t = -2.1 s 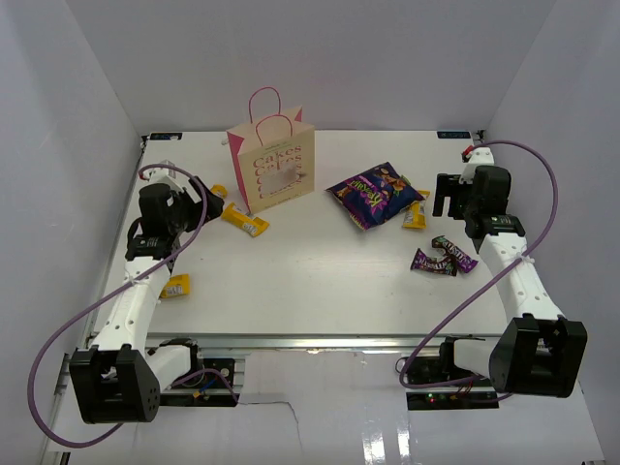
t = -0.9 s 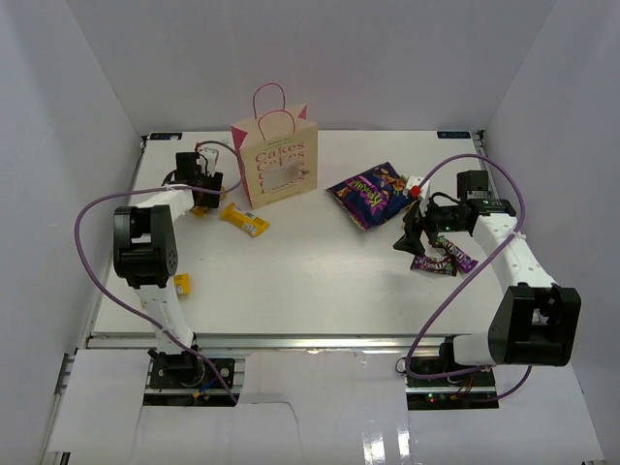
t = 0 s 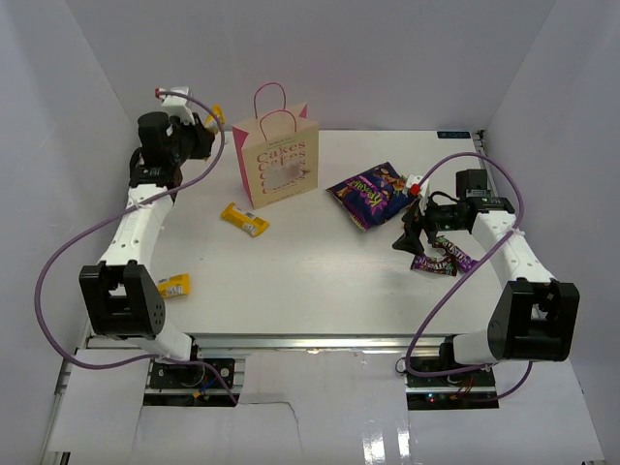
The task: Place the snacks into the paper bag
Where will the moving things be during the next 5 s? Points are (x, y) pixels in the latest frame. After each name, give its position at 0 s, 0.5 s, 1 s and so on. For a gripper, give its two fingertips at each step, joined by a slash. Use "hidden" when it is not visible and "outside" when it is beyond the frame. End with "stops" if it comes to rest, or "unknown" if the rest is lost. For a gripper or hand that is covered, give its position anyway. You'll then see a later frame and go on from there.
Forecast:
large dark blue snack bag: (374, 196) (374, 196) (374, 196) (374, 196) (374, 196) (374, 195) (374, 193) (383, 185) (357, 209) stops
yellow snack bar: (210, 126) (270, 97) (277, 121) hidden hidden hidden hidden hidden hidden hidden hidden
robot's left gripper: (209, 137)/(214, 137) (265, 106)/(269, 107) (267, 116)/(280, 119) (247, 114)/(272, 118) (196, 188)/(228, 183) (202, 215)/(232, 207) (205, 215)/(234, 207) (212, 212)/(240, 205) (226, 210)/(251, 204) (310, 247)/(333, 243) (314, 226)/(339, 219)
robot's right gripper: (392, 245)/(401, 220) (392, 247)/(401, 222) (391, 248)/(400, 224) (362, 209)/(380, 194) (353, 219)/(370, 197) (364, 220)/(376, 209) (374, 206)/(374, 206) (388, 165)/(388, 165) (391, 149)/(391, 149) (386, 209)/(386, 209) (384, 218)/(389, 215)

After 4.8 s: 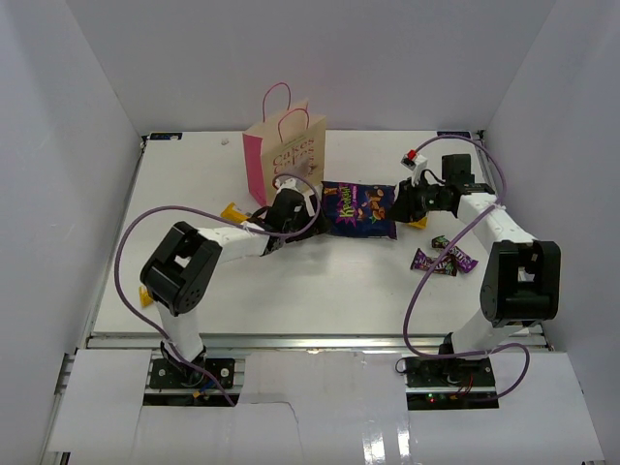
large dark blue snack bag: (357, 209) (357, 209) (357, 209) (358, 209) (356, 215) (356, 223) (353, 212) (343, 172) (307, 99) (277, 77) (248, 74)
robot's left gripper: (307, 232)/(332, 225) (321, 225)/(344, 215) (330, 222)/(349, 208) (341, 219)/(345, 216) (339, 220)/(344, 219) (347, 220)/(350, 219) (347, 208)/(349, 208) (351, 155)/(354, 156) (307, 79)/(309, 80) (273, 53)/(275, 55) (235, 50)/(237, 53)
robot's right gripper: (385, 216)/(387, 215) (382, 221)/(391, 215) (391, 219)/(398, 217) (387, 209)/(394, 209) (387, 206)/(394, 205) (387, 201)/(393, 200) (398, 192)/(404, 191) (399, 192)/(405, 191) (398, 197)/(404, 196) (396, 206)/(402, 206) (396, 205)/(401, 205)

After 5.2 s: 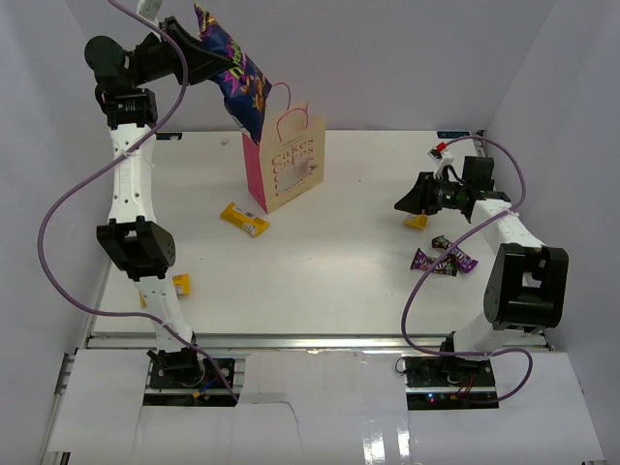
large dark blue snack bag: (237, 77) (239, 82) (238, 80) (231, 75) (233, 75) (245, 82) (249, 90) (253, 97) stops
robot's left gripper: (231, 57)/(232, 61) (231, 67)/(231, 71) (229, 63)/(230, 68) (222, 56)/(224, 62) (220, 53)/(222, 59) (236, 61)/(237, 67) (241, 71)/(241, 76) (244, 77)/(245, 81) stops
robot's right gripper: (395, 205)/(401, 205) (394, 207)/(399, 207) (394, 208)/(399, 207) (394, 208)/(399, 208) (393, 210)/(398, 210) (392, 210)/(397, 210) (388, 211)/(394, 208) (353, 185)/(356, 172) (315, 139)/(319, 109) (299, 135)/(299, 113) (298, 160)/(296, 149)

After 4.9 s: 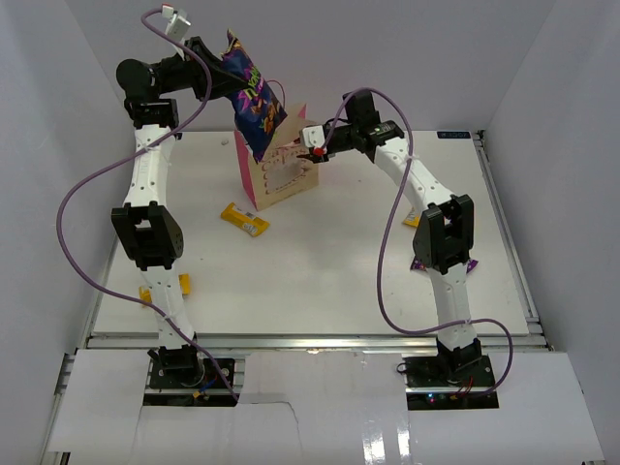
paper bag with pink handles: (277, 160) (281, 162) (283, 170) (282, 178) (283, 178) (285, 175) (288, 173) (291, 172) (291, 165) stops
large dark blue snack bag: (255, 99) (263, 104) (281, 110) (278, 108) (275, 115) (273, 116) (277, 115) (280, 115) (288, 163) hidden hidden
robot's left gripper: (247, 78)/(247, 82) (254, 84)/(254, 88) (275, 90)/(274, 95) (271, 89)/(271, 94) (270, 96)/(270, 100) (267, 97)/(267, 102) (272, 96)/(273, 101) (277, 102)/(278, 108) (283, 97)/(285, 107) (256, 87)/(266, 102) (209, 151)/(235, 146)
robot's right gripper: (297, 156)/(294, 143) (302, 156)/(301, 156) (300, 155)/(300, 155) (302, 165)/(302, 165) (302, 163)/(302, 163) (303, 161)/(303, 161) (302, 159)/(302, 159) (301, 154)/(301, 154) (303, 149)/(303, 149) (303, 151)/(303, 149) (342, 162)/(353, 130)

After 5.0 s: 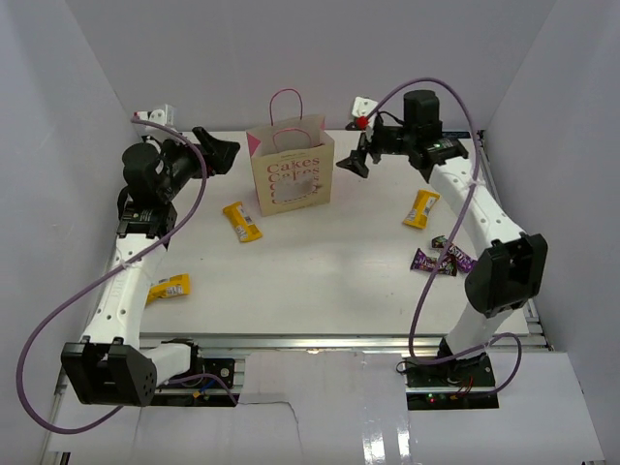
yellow snack bar: (242, 222) (242, 222) (242, 222) (242, 222) (242, 222) (242, 222) (242, 222) (242, 222) (238, 212) (217, 144) (270, 104)
yellow snack bar: (421, 209) (421, 209) (421, 209) (420, 203) (346, 131) (299, 112) (277, 155) hidden hidden hidden hidden
robot's left gripper: (210, 146)/(236, 143) (218, 225)/(238, 207) (216, 235)/(236, 217) (216, 237)/(236, 219) (220, 236)/(239, 219) (219, 239)/(239, 223) (226, 248)/(246, 230) (227, 234)/(249, 221) (235, 226)/(238, 225) (210, 143)/(214, 143) (263, 101)/(266, 103)
robot's right gripper: (337, 163)/(346, 130) (425, 203)/(449, 202) (418, 206)/(437, 215) (421, 201)/(421, 201) (341, 106)/(341, 106) (297, 111)/(297, 110) (311, 124)/(320, 105) (378, 207)/(386, 193) (388, 216)/(397, 204) (391, 215)/(400, 203) (395, 216)/(405, 204)

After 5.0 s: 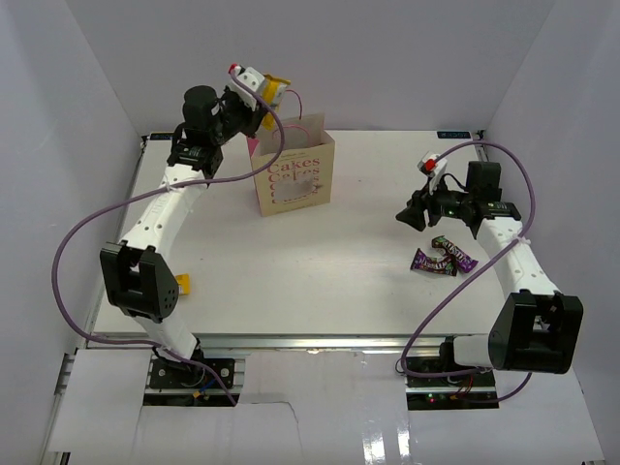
yellow snack bar: (272, 102) (282, 141) (292, 151) (298, 157) (298, 157) (298, 157) (298, 157) hidden hidden hidden hidden
yellow snack bar: (165, 290) (165, 290) (165, 290) hidden hidden hidden hidden hidden hidden (161, 281) (185, 187)
purple and brown candy packet: (454, 254) (454, 254) (454, 254) (454, 252) (445, 231) (364, 114) (309, 106) hidden hidden hidden hidden
robot's left gripper: (265, 103)/(269, 106) (263, 120)/(281, 135) (223, 134)/(257, 142) (214, 246)/(240, 235) (216, 256)/(240, 240) (219, 261)/(241, 243) (214, 271)/(235, 250) (199, 279)/(219, 254) (169, 298)/(175, 269) (168, 277)/(169, 272) (198, 181)/(198, 181)
robot's right gripper: (396, 216)/(406, 204) (400, 216)/(410, 203) (418, 248)/(431, 235) (444, 256)/(457, 247) (440, 235)/(441, 235) (357, 102)/(357, 102) (295, 106)/(295, 106) (319, 112)/(331, 103) (403, 189)/(417, 178) (418, 215)/(431, 205) (421, 215)/(434, 206)

